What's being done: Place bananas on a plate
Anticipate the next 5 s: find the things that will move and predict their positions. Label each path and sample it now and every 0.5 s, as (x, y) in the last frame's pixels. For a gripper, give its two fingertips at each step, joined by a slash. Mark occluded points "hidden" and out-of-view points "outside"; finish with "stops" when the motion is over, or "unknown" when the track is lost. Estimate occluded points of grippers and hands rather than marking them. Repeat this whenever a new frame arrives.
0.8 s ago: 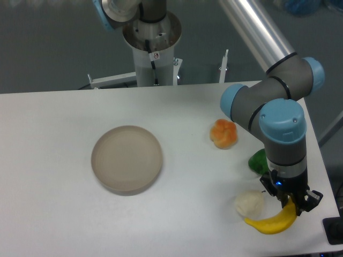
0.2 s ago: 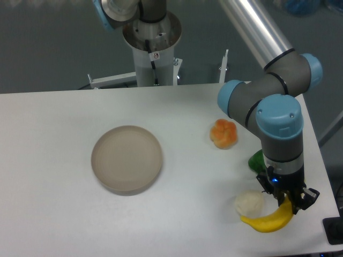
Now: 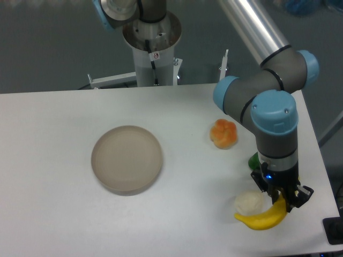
yellow banana: (272, 211) (249, 199) (218, 181) (186, 177) (155, 173) (137, 165) (131, 162) (129, 163) (129, 165) stops
gripper: (292, 213)/(280, 208) (264, 200)/(254, 194) (230, 178)/(220, 173) (187, 153)/(178, 150) (158, 165)/(149, 162) (150, 162)/(142, 159) (143, 159)/(136, 155) (141, 160)/(134, 156) (141, 162)/(133, 158) (150, 165)/(126, 154) (188, 170)/(159, 164)

